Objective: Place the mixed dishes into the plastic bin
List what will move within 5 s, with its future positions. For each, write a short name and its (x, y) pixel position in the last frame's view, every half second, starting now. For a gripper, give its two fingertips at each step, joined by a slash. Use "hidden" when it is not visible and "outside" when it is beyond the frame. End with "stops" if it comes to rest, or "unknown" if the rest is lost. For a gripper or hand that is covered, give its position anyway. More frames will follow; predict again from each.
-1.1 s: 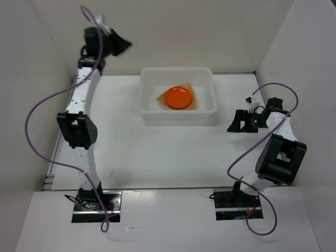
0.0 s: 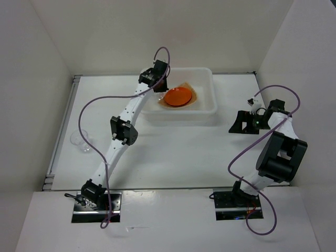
clear plastic cup: (160, 94) (157, 93) (154, 92) (153, 91) (153, 91) (153, 91) (153, 91) (153, 91) hidden hidden hidden
clear plastic cup: (81, 141) (81, 141) (81, 141) (81, 141) (82, 141) (87, 136) (111, 100) (137, 73) (146, 95) (150, 106) (151, 109)
robot's left gripper: (162, 90)/(163, 90) (152, 90)/(164, 89) (106, 63)/(123, 56) (75, 127)/(92, 119) (79, 133)/(96, 124) (89, 136)/(97, 132) (99, 124)/(99, 124) (149, 70)/(149, 70) (158, 102)/(158, 102) (158, 113)/(159, 114) (150, 106)/(165, 109)

